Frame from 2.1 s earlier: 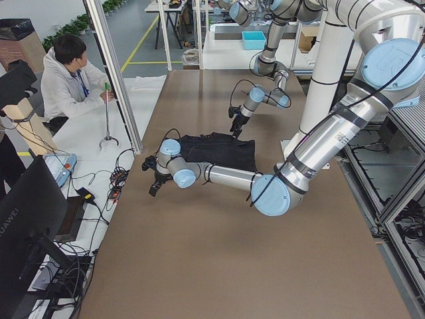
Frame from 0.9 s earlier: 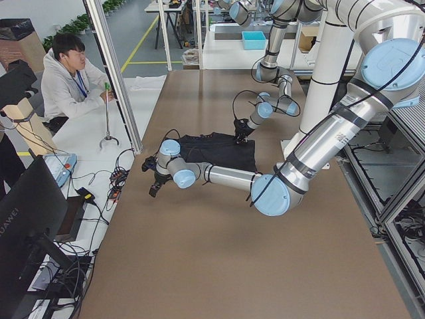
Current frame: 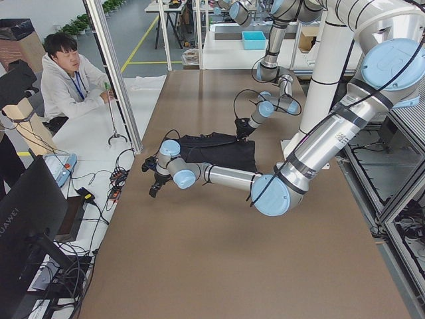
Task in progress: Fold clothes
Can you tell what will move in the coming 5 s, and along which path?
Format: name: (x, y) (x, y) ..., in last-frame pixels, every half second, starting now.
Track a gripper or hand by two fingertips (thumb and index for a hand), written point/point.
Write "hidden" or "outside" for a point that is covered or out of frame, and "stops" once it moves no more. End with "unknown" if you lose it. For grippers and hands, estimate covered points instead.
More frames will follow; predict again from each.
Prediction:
black garment: (216, 153) (218, 152) (218, 152) (218, 152) (214, 152) (210, 152) (205, 152) stops
green-handled reacher tool: (112, 115) (115, 114) (113, 115) (111, 115) (106, 115) (99, 116) (91, 117) (95, 116) (101, 115) (106, 115) (94, 116)
left gripper: (153, 197)/(150, 195) (154, 198)/(151, 195) (154, 198)/(151, 196) (155, 199)/(151, 196) (155, 197)/(152, 195) (156, 195)/(152, 193) (156, 193)/(153, 190) (178, 187)/(174, 185) (203, 181)/(199, 179) (229, 174)/(225, 172) (252, 169)/(247, 167)
right gripper: (238, 140)/(240, 141) (239, 133)/(241, 134) (230, 139)/(232, 140) (221, 144)/(224, 145) (214, 142)/(217, 143) (208, 137)/(211, 138) (202, 132)/(204, 133) (205, 128)/(208, 128) (209, 123)/(214, 124) (214, 118)/(220, 119) (216, 118)/(222, 118)

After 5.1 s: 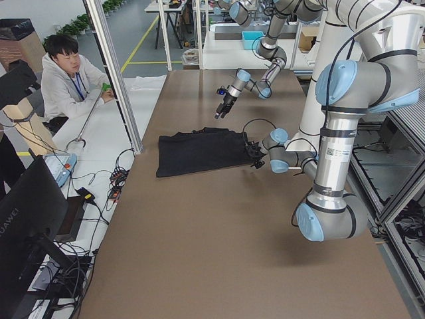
green-handled reacher tool: (90, 116) (87, 117) (84, 117) (85, 114) (86, 111) (90, 109) (101, 109) (105, 110) (95, 112) (86, 114) (89, 113)
left gripper: (256, 168)/(252, 166) (256, 167)/(251, 165) (255, 166)/(251, 164) (255, 163)/(252, 161) (255, 160)/(253, 158) stops
right gripper: (216, 118)/(222, 118) (217, 119)/(223, 119) (217, 119)/(224, 119) (221, 121)/(227, 121) (224, 123)/(230, 123) (228, 126)/(233, 126) (232, 130)/(237, 130) (235, 133)/(239, 133) stops

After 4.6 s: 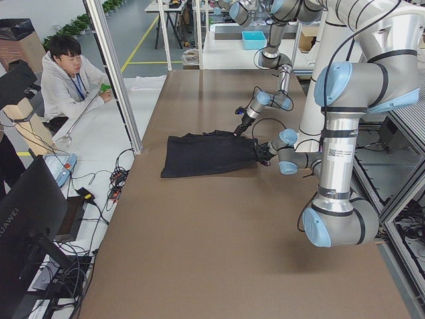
black garment: (209, 155) (209, 155) (209, 154) (217, 152) (225, 149) (224, 149) (219, 149) (214, 149) (210, 150) stops
green-handled reacher tool: (84, 114) (91, 112) (98, 110) (99, 112) (100, 114) (100, 114) (102, 115) (103, 115) stops
left gripper: (258, 161)/(256, 159) (258, 160)/(256, 158) (258, 158)/(256, 156) (262, 149)/(261, 147) (268, 139)/(266, 137) (256, 138)/(255, 136) (239, 140)/(237, 138) (222, 142)/(220, 141) (197, 151)/(195, 149) (190, 152)/(188, 150) (191, 152)/(189, 150)
right gripper: (234, 134)/(239, 136) (237, 135)/(240, 136) (239, 135)/(242, 136) (248, 128)/(250, 129) (258, 120)/(260, 121) (251, 117)/(253, 119) (237, 117)/(239, 118) (223, 116)/(225, 118) (207, 126)/(209, 127) (205, 127)/(207, 128) (210, 127)/(212, 128)

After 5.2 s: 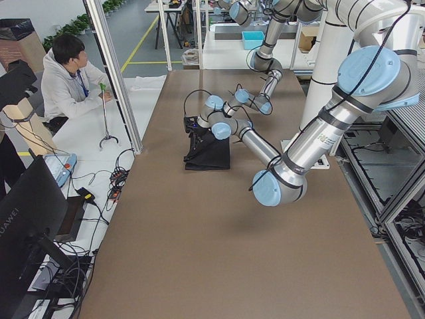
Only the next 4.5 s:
left gripper: (191, 152)/(189, 150) (192, 152)/(189, 150) (192, 153)/(189, 151) (193, 154)/(189, 152) (195, 153)/(191, 151) (196, 168)/(191, 165) (194, 198)/(189, 196) (192, 228)/(188, 226) (192, 257)/(189, 255) (195, 271)/(191, 269)
right gripper: (212, 128)/(215, 130) (213, 130)/(215, 131) (213, 131)/(216, 133) (202, 129)/(205, 130) (196, 129)/(199, 130) (194, 120)/(198, 121) (197, 102)/(201, 102) (201, 83)/(204, 83) (203, 68)/(207, 68) (205, 62)/(209, 62)
hand on the left: (106, 92)/(110, 94) (101, 93)/(106, 95) (96, 93)/(102, 96) (74, 93)/(82, 94) (70, 89)/(76, 86) (69, 85)/(75, 82) (70, 83)/(77, 82) (71, 82)/(79, 82) (73, 78)/(82, 80) (76, 76)/(84, 78)
hand on the right: (108, 86)/(112, 90) (108, 87)/(112, 91) (109, 88)/(113, 92) (109, 88)/(113, 92) (108, 85)/(112, 88) (103, 81)/(106, 85) (93, 80)/(95, 83) (83, 78)/(83, 82) (78, 76)/(78, 80) (80, 74)/(80, 78)

